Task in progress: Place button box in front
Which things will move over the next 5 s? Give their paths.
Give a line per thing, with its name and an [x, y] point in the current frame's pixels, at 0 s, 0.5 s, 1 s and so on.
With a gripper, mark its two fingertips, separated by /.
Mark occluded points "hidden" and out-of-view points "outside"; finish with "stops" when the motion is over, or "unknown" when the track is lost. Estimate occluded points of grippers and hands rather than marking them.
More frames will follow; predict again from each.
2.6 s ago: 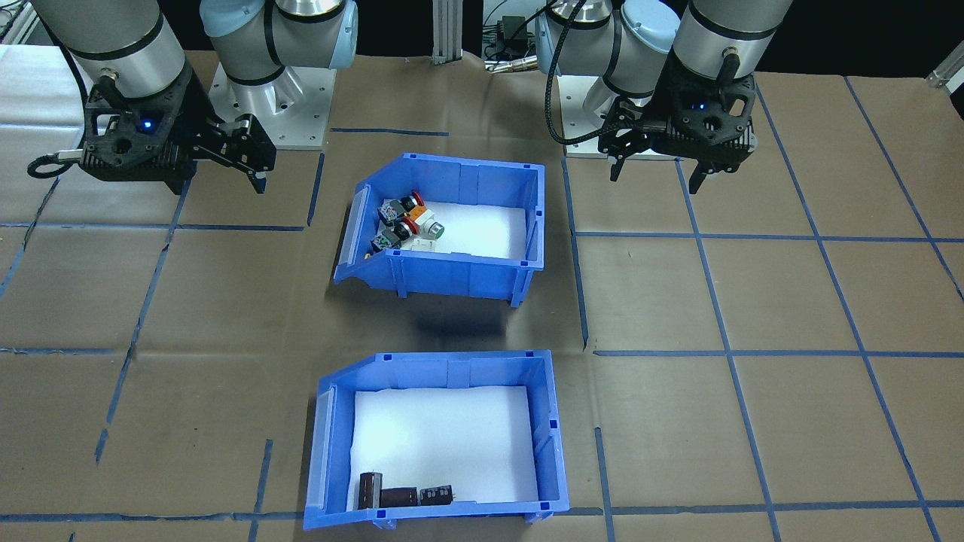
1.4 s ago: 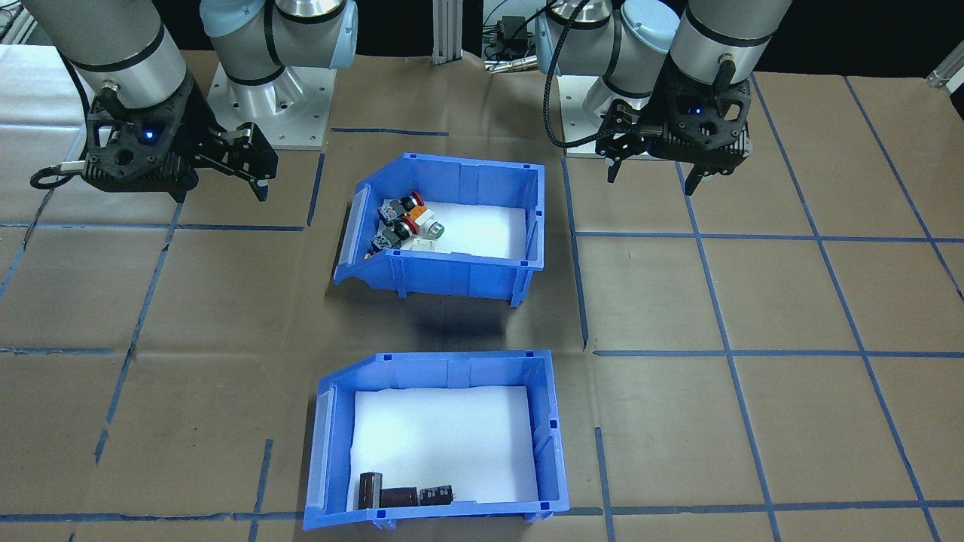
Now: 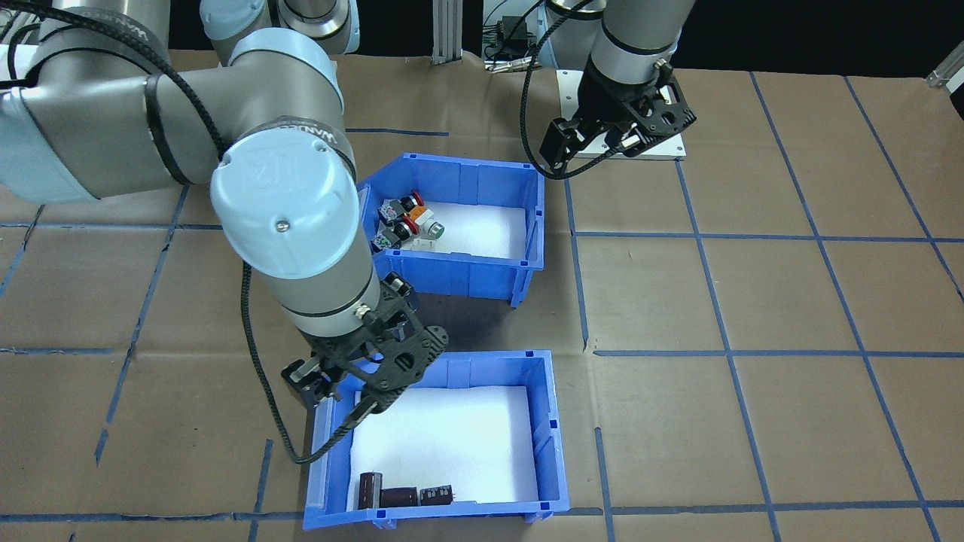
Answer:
blue bin of push buttons: [446, 227] [446, 227] [446, 227] [446, 227] [446, 227] [445, 228] [448, 244] [466, 306] [454, 360] [437, 412] [425, 430]
blue bin of black capacitors: [437, 438] [437, 438] [437, 438] [433, 440] [416, 446] [362, 458] [233, 470] [130, 442] [122, 398] [131, 351] [142, 323]
robot's left gripper: [608, 147]/[558, 173] [532, 118]/[511, 158] [489, 126]/[481, 165] [485, 138]/[478, 175] [474, 171]/[471, 190] [470, 183]/[470, 183] [467, 189]/[467, 189] [480, 243]/[480, 243] [460, 332]/[460, 332] [445, 363]/[445, 363] [437, 357]/[438, 377]
robot's right gripper: [394, 337]/[335, 392] [466, 308]/[440, 371] [468, 323]/[456, 384] [461, 363]/[459, 378] [463, 375]/[463, 378] [416, 397]/[416, 400] [280, 417]/[279, 420] [161, 374]/[160, 376] [145, 313]/[145, 315] [162, 274]/[162, 276] [178, 257]/[177, 259]

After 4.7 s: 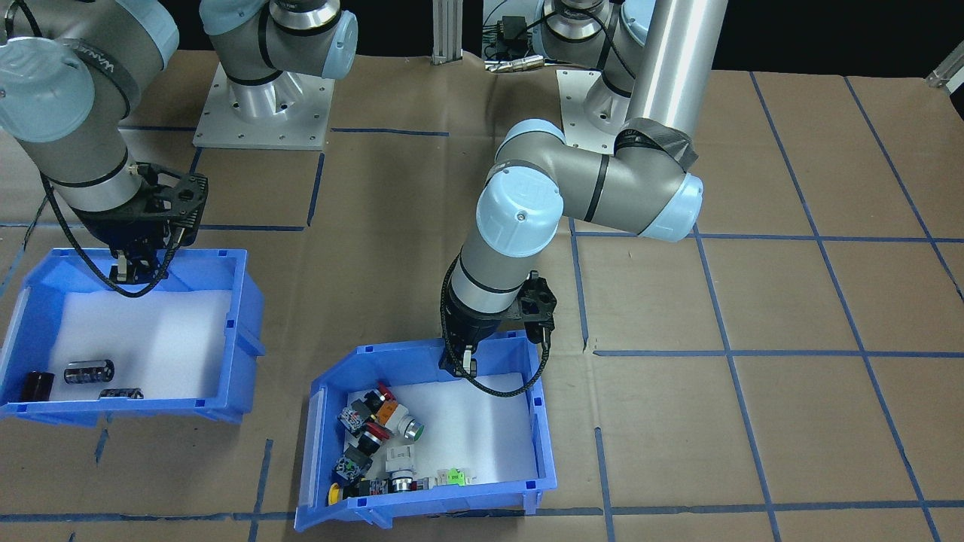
blue bin of push buttons: [431, 431] [421, 430] [412, 429] stops
blue bin of black capacitors: [134, 334] [147, 316] [160, 299] [179, 272] [215, 249] [271, 233] [316, 222] [350, 218] [383, 213] [395, 213] [400, 213]
robot's left gripper: [444, 365]/[444, 365] [431, 342]/[433, 385] [435, 329]/[434, 383] [519, 278]/[506, 331] [649, 180]/[593, 204] [664, 153]/[594, 144] [641, 150]/[575, 130] [654, 154]/[589, 138] [670, 153]/[604, 141] [691, 151]/[623, 146] [694, 153]/[625, 150]
robot's right gripper: [169, 268]/[168, 270] [183, 250]/[182, 252] [190, 239]/[190, 241] [204, 216]/[203, 219] [229, 194]/[228, 196] [290, 181]/[289, 184] [362, 165]/[361, 168] [406, 159]/[405, 161] [414, 162]/[414, 166] [414, 161]/[413, 168] [419, 137]/[416, 174]

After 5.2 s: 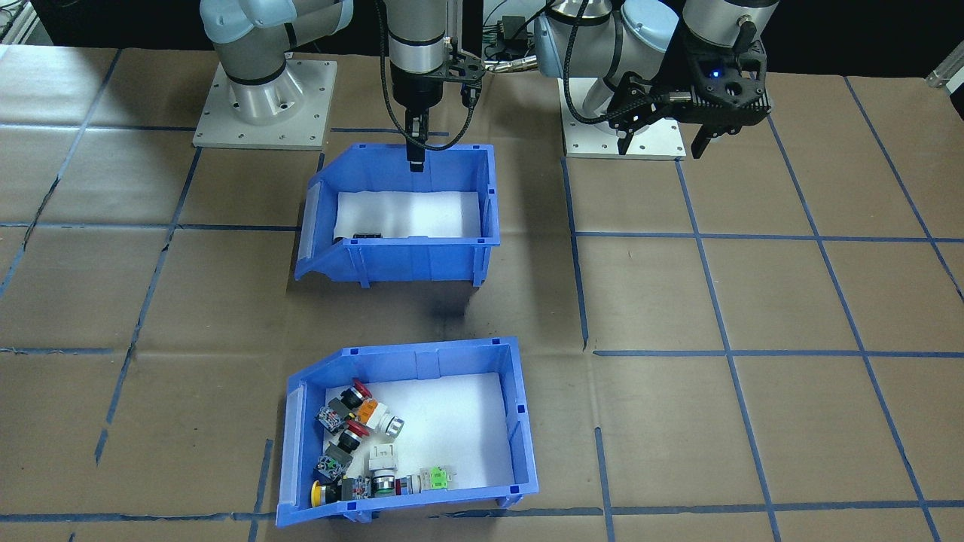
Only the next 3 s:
robot's right gripper: [420, 135]/[417, 171] [418, 113]/[412, 152] [351, 139]/[315, 181] [274, 166]/[202, 191] [243, 183]/[162, 185] [241, 189]/[164, 182] [242, 192]/[164, 185]

